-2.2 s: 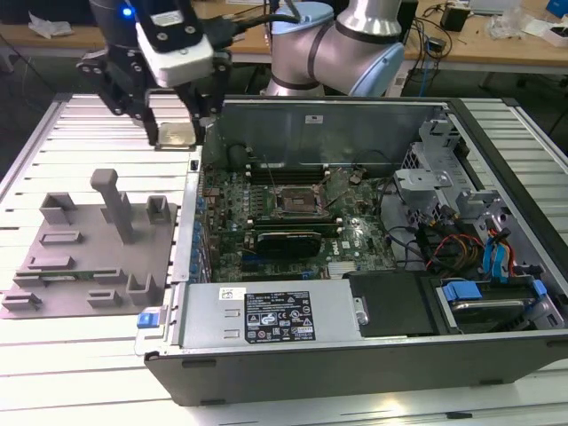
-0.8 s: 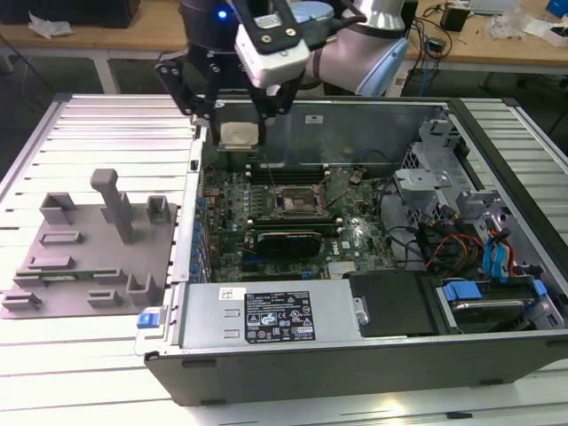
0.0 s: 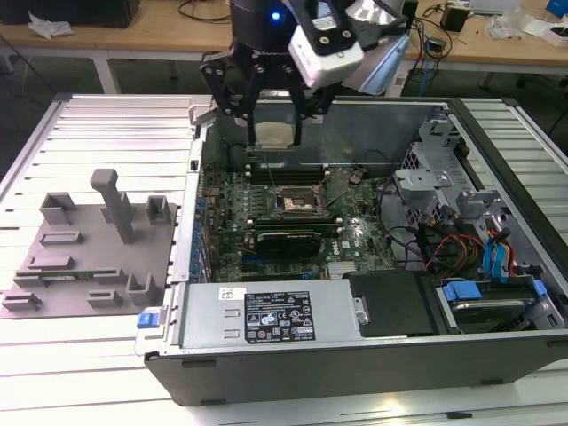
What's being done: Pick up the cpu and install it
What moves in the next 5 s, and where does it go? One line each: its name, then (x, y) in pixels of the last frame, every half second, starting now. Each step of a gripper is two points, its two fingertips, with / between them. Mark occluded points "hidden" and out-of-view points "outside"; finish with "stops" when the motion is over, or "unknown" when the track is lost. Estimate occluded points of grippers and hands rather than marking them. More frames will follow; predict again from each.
square silver CPU: (274, 136) (296, 136) (317, 136) (316, 140) (315, 143) (314, 147) (312, 151) (311, 152) (309, 155) (307, 160) (306, 167)
gripper: (292, 142)/(254, 143) (311, 142)/(273, 143) (334, 142)/(297, 143) (336, 144)/(298, 144) (334, 152)/(297, 153) (331, 156)/(296, 157) (329, 157)/(294, 157) (326, 157)/(293, 158) (324, 159)/(292, 160) (323, 164)/(291, 165) (321, 171)/(290, 172)

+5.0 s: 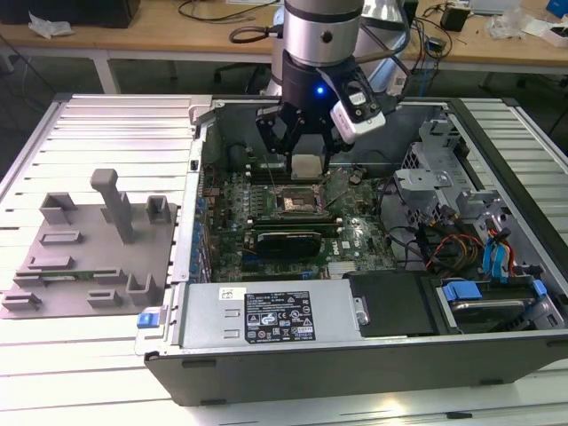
gripper: (321, 171)/(290, 172) (319, 177)/(289, 178) (316, 180)/(287, 181) (315, 179)/(286, 181) (314, 177)/(285, 179) (313, 177)/(285, 179) (313, 177)/(285, 178) (314, 177)/(285, 178) (315, 180)/(286, 178) stops

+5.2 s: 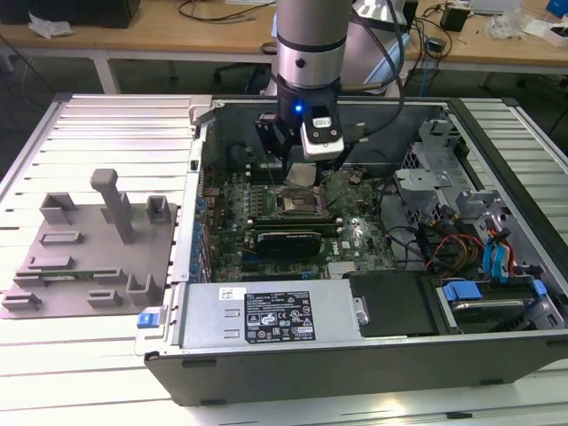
gripper: (316, 184)/(289, 176) (316, 186)/(290, 176) (315, 188)/(291, 176) (314, 190)/(293, 176) (313, 192)/(294, 176) (312, 193)/(296, 176) (311, 195)/(297, 177) (309, 196)/(299, 177) (307, 197)/(300, 178) stops

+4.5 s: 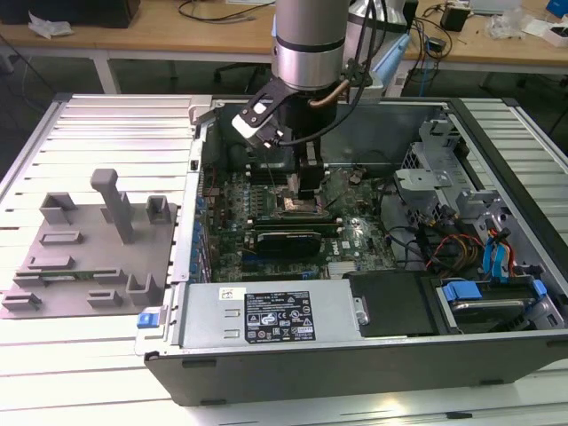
square silver CPU: (302, 184) (301, 186) (301, 187) (301, 189) (300, 190) (300, 191) (300, 191) (299, 194) stops
gripper: (305, 199)/(301, 179) (304, 199)/(301, 179) (304, 201)/(299, 181) (303, 204)/(299, 184) (303, 208)/(298, 188) (302, 207)/(298, 188) (301, 204)/(297, 185) (300, 206)/(296, 187) (299, 209)/(296, 190) stops

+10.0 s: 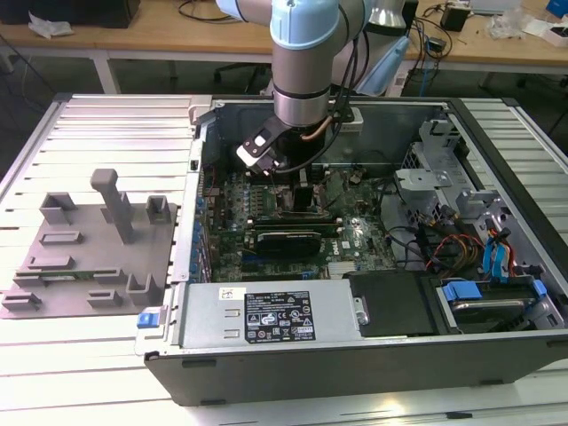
gripper: (299, 213)/(296, 192) (299, 213)/(297, 192) (298, 213)/(295, 192) (298, 212)/(295, 191) (298, 212)/(295, 191) (297, 212)/(295, 191) (297, 211)/(295, 190) (298, 210)/(295, 189) (297, 202)/(296, 197) stops

